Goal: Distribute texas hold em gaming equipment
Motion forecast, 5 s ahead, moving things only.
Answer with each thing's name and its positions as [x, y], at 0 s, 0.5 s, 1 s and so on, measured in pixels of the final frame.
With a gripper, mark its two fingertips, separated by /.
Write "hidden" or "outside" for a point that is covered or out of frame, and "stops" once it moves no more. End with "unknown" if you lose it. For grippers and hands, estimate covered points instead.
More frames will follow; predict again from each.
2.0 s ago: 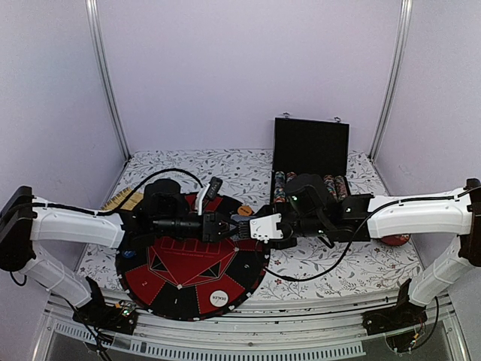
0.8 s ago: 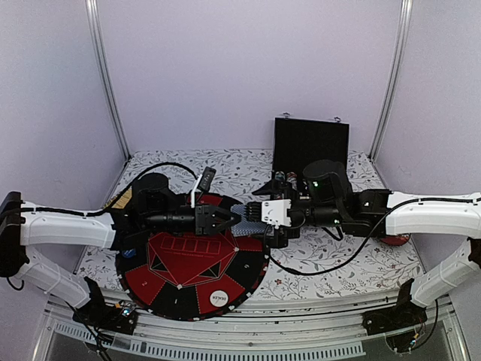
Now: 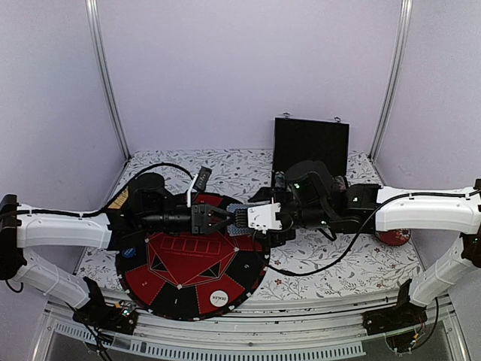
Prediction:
right gripper: [248, 200]/[251, 235] [247, 210]/[250, 231] [247, 216]/[250, 229] [249, 218]/[250, 228] stops

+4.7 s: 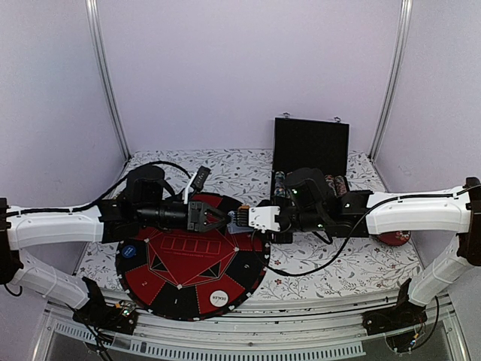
blue-backed playing card: [240, 220] [238, 220] [197, 205] [161, 236] [140, 256] [137, 262] [135, 266] stops
deck of blue-backed cards: [246, 223] [246, 222] [256, 219] [258, 217] [259, 216] [259, 215] [259, 215] [259, 217] [258, 221] stops
left gripper: [231, 218]/[231, 221] [227, 213]/[227, 216] [182, 199]/[182, 202] [153, 228]/[152, 231] [134, 246]/[132, 250] [128, 254]/[125, 258] [124, 256]/[121, 260] [123, 246]/[118, 253] [128, 250]/[119, 260] [133, 256]/[118, 276] [133, 259]/[120, 274]
right gripper: [249, 218]/[250, 227] [251, 218]/[252, 227] [258, 215]/[259, 224] [261, 213]/[262, 222] [263, 213]/[263, 222] [263, 211]/[264, 220] [264, 211]/[265, 220] [264, 213]/[264, 222] [262, 216]/[263, 225] stops

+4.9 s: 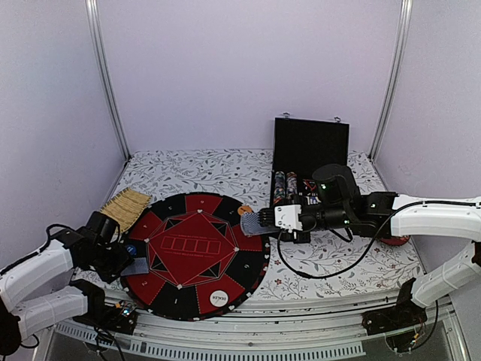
blue-backed playing card: [134, 267] [134, 268] [135, 266] [136, 264] [136, 266] [135, 268] [136, 268] [144, 268] [158, 268] [172, 268] [177, 268]
left gripper: [133, 259]/[120, 275] [130, 254]/[117, 271] [134, 260]/[123, 271] [136, 260]/[126, 270] [137, 257]/[123, 273] [133, 254]/[120, 272] [132, 255]/[121, 270] [139, 258]/[131, 269] [153, 262]/[148, 270] [167, 265]/[165, 270] [172, 263]/[170, 268]

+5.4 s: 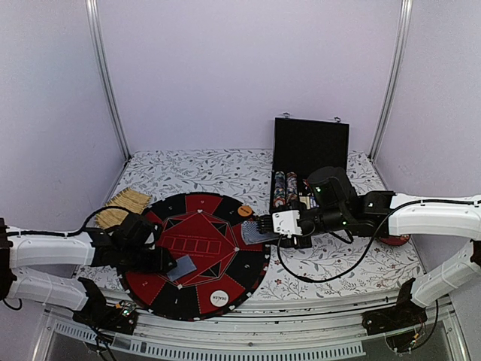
blue-backed playing card: [180, 268] [191, 247] [201, 227] [216, 209] [226, 199] stops
deck of blue-backed cards: [258, 232] [258, 233] [258, 233] [258, 234] [258, 235] [257, 234] [249, 232] [246, 234] [246, 241] stops
left gripper: [176, 263]/[174, 268] [186, 244]/[184, 248] [196, 224]/[194, 229] [210, 207]/[208, 211] [221, 193]/[218, 197] [222, 180]/[218, 185] [235, 209]/[233, 214] [241, 221]/[239, 228] [243, 225]/[240, 233] [241, 226]/[238, 236] [240, 226]/[237, 238]
right gripper: [261, 228]/[262, 237] [261, 228]/[262, 237] [261, 228]/[262, 238] [260, 229]/[261, 238] [260, 229]/[261, 238] [259, 229]/[260, 238] [252, 225]/[253, 237] [247, 220]/[251, 239] [244, 209]/[254, 250] [243, 218]/[250, 247] [242, 227]/[248, 245]

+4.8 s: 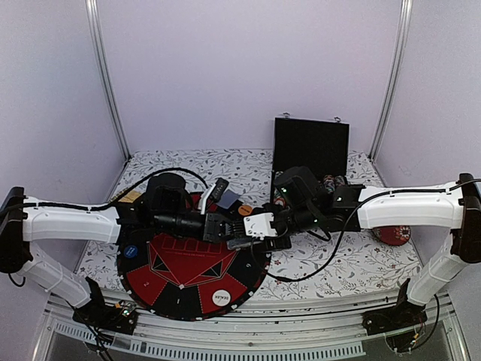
deck of blue-backed cards: [243, 241] [244, 239] [244, 237] [243, 234] [244, 236] [247, 248] [249, 259] [248, 266] [246, 264] [244, 261] [244, 258]
left gripper: [240, 226]/[237, 238] [240, 225]/[237, 239] [238, 225]/[235, 237] [235, 225]/[232, 234] [235, 229]/[233, 236] [240, 245]/[239, 250] [244, 258]/[243, 262] [245, 261]/[242, 266] [244, 255]/[238, 262] [240, 251]/[233, 261] [236, 248]/[230, 257]
right gripper: [242, 225]/[248, 245] [243, 228]/[248, 244] [243, 227]/[248, 242] [243, 226]/[247, 239] [245, 227]/[249, 242] [249, 233]/[255, 258] [251, 241]/[259, 271] [248, 254]/[255, 274] [245, 255]/[253, 274] [242, 252]/[249, 270] [238, 244]/[247, 267]

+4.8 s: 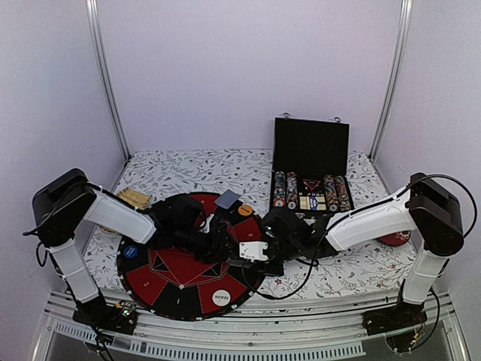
left gripper: [238, 249]/[231, 260] [235, 247]/[229, 254] [215, 250]/[210, 256] [225, 249]/[221, 256] [234, 250]/[229, 257] [232, 252]/[227, 259] [224, 255]/[219, 262] [223, 253]/[218, 260] [224, 251]/[219, 257] stops
right gripper: [240, 250]/[247, 268] [236, 237]/[247, 265] [277, 237]/[284, 253] [269, 249]/[276, 265] [263, 251]/[269, 265] [257, 247]/[265, 269] [246, 239]/[258, 277] [230, 243]/[247, 281] [227, 242]/[239, 278] [228, 240]/[238, 274] [239, 233]/[254, 269]

